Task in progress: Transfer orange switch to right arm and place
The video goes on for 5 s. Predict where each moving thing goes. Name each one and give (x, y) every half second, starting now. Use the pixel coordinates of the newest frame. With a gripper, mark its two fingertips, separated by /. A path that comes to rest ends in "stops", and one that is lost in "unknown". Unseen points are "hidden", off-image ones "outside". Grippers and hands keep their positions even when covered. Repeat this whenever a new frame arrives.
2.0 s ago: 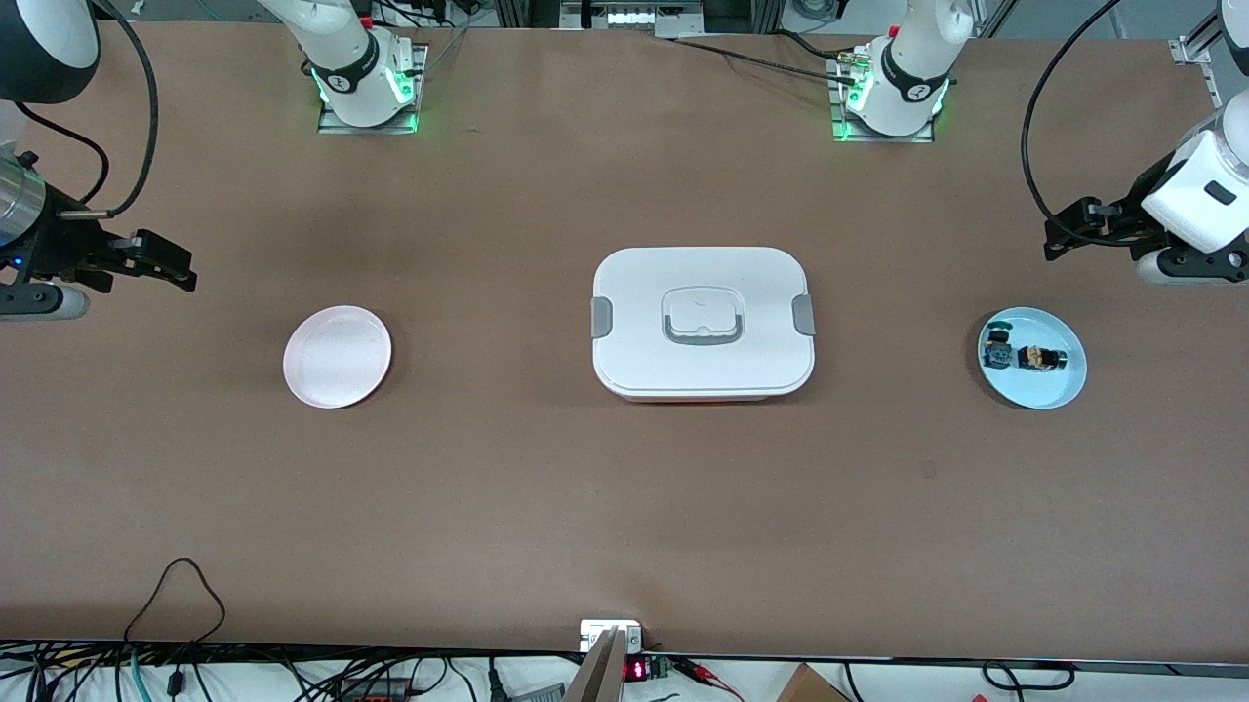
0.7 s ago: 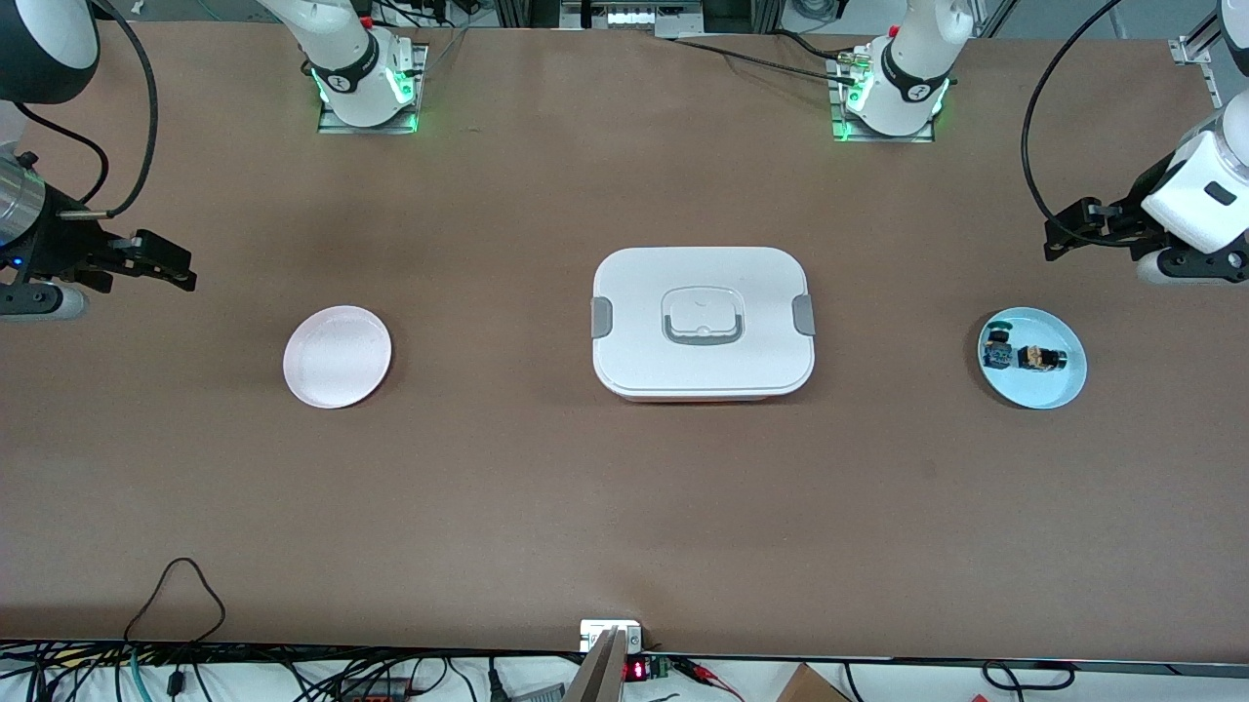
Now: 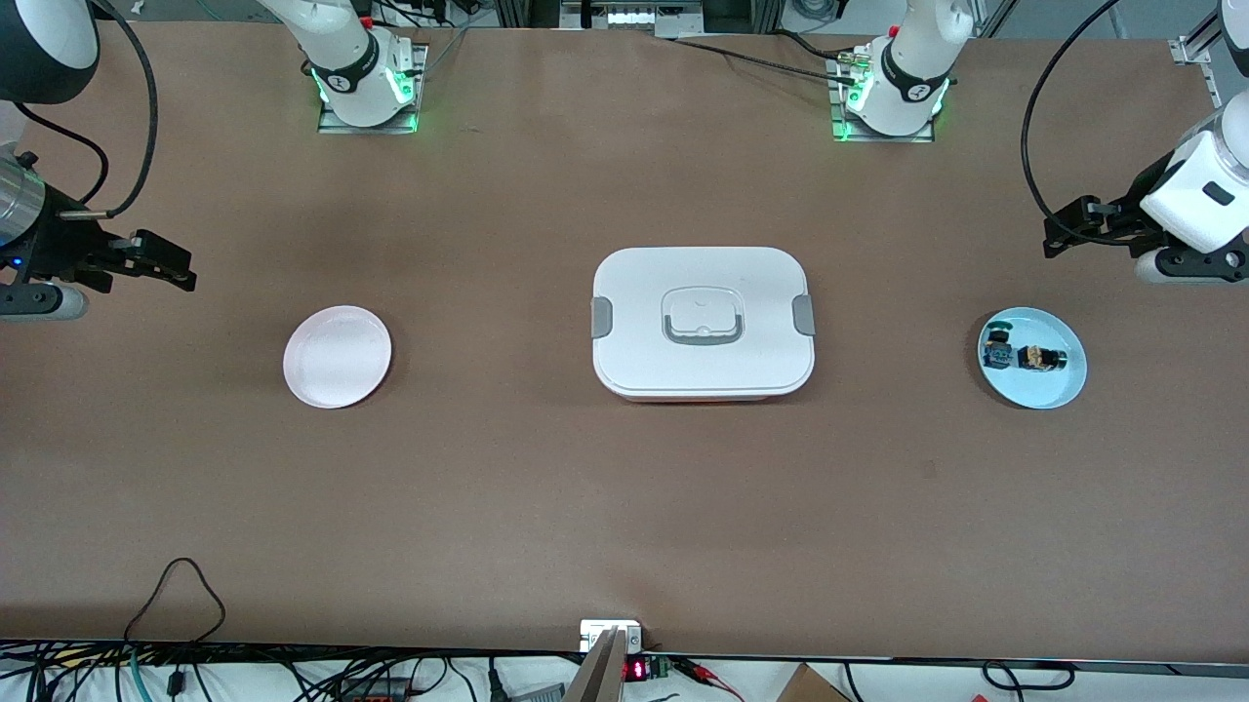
robot's left gripper: (1049, 250)/(1127, 251) (1056, 238)/(1133, 235) (1054, 264)/(1127, 258) (1098, 309)/(1169, 306) (1080, 342)/(1141, 342) (1048, 356)/(1102, 357) (1036, 361)/(1086, 363) (1025, 364)/(1076, 367) (1026, 360)/(1077, 364) (1018, 352)/(1067, 357) (1023, 357)/(1061, 361)

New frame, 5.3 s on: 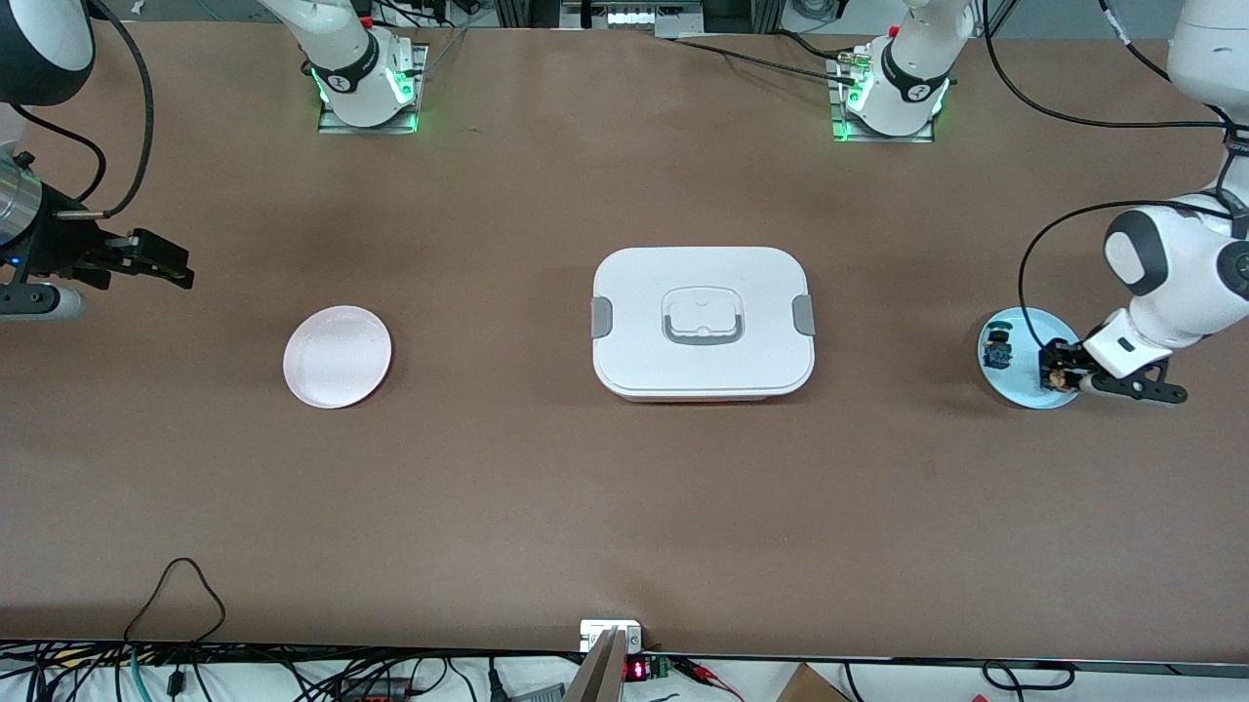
orange and black switch: (1056, 372) (1039, 371) (948, 356) (825, 313) (730, 285) (645, 268) (580, 256) stops
robot's left gripper: (1042, 372)/(1083, 379) (1048, 369)/(1090, 389) (943, 344)/(975, 374) (827, 292)/(832, 339) (741, 243)/(733, 300) (641, 237)/(637, 296) (578, 229)/(579, 286) stops
robot's right gripper: (111, 282)/(187, 282) (111, 282)/(187, 282) (113, 280)/(188, 279) (163, 272)/(227, 267) (271, 273)/(308, 258) (396, 270)/(397, 254) (502, 274)/(497, 258) (545, 276)/(544, 259) (578, 268)/(585, 248) (583, 266)/(589, 250) (590, 262)/(593, 252)

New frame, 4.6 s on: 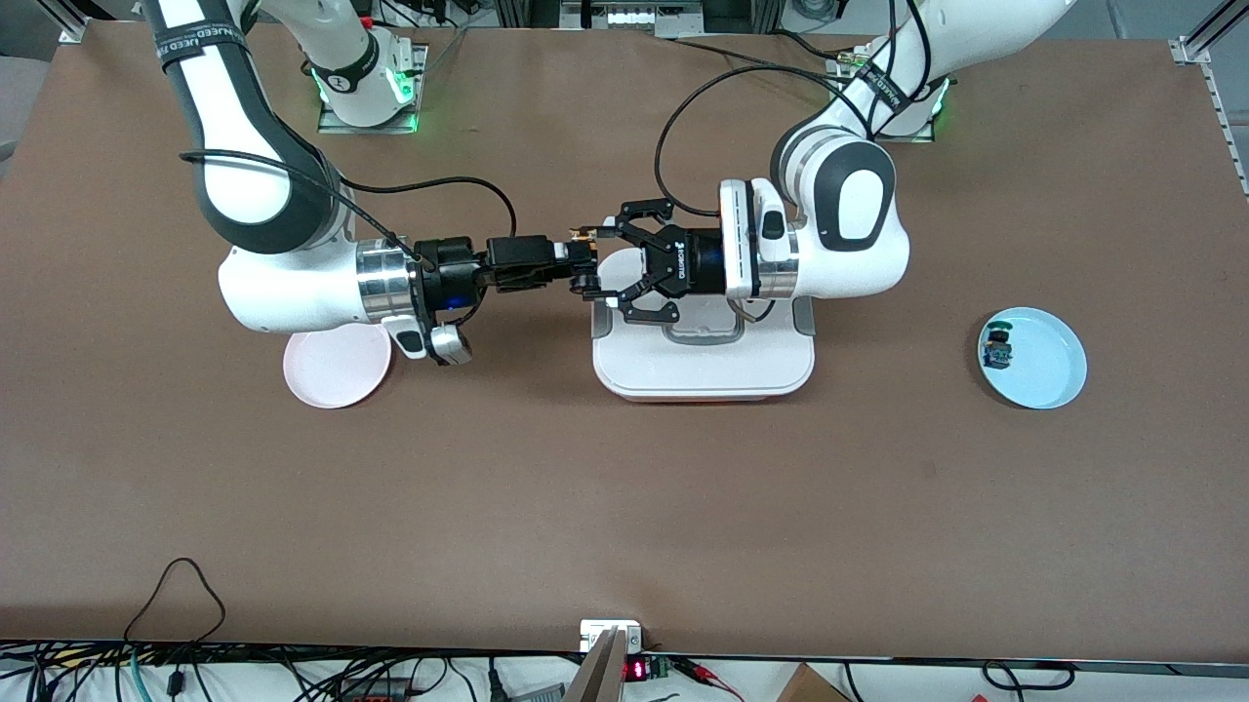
orange and black switch: (582, 259) (582, 259) (582, 259) (581, 260) (545, 285) (484, 307) (381, 326) (322, 354) (322, 365) (334, 364) (334, 357)
robot's left gripper: (580, 237)/(582, 293) (581, 237)/(582, 293) (580, 237)/(582, 293) (588, 228)/(591, 304) (636, 228)/(632, 306) (705, 221)/(700, 295) (789, 219)/(806, 284) (901, 219)/(959, 261) (989, 251)/(1074, 271) (1041, 280)/(1123, 282) (1033, 269)/(1113, 270)
robot's right gripper: (585, 265)/(590, 250) (591, 262)/(593, 253) (591, 262)/(593, 253) (591, 262)/(592, 253) (579, 272)/(580, 264) (493, 308)/(500, 297) (370, 328)/(387, 311) (299, 362)/(315, 339) (314, 383)/(320, 358) (326, 378)/(331, 355) (330, 368)/(334, 347)

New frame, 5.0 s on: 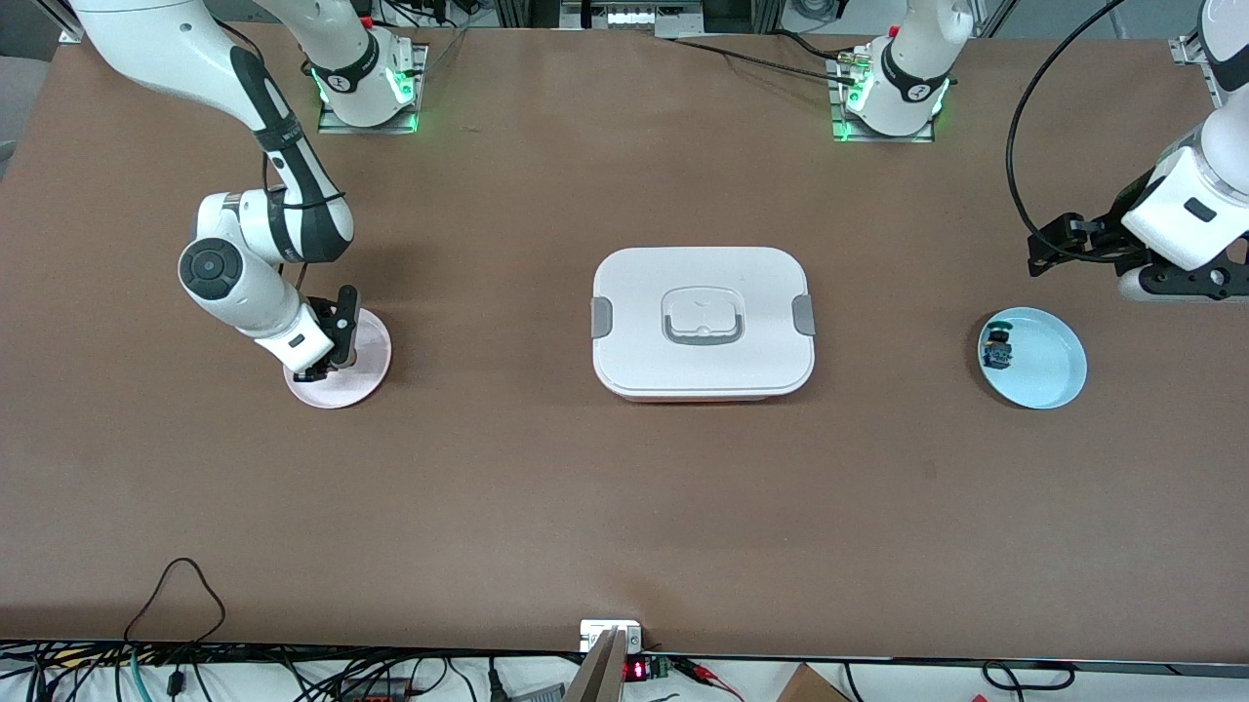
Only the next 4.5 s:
robot's right gripper: (330, 368)/(334, 347) (330, 365)/(334, 344) (296, 388)/(310, 342) (227, 381)/(267, 327) (223, 341)/(283, 305) (209, 282)/(277, 267) (97, 311)/(173, 307) (105, 298)/(176, 300) (85, 266)/(159, 267) (74, 261)/(150, 263)

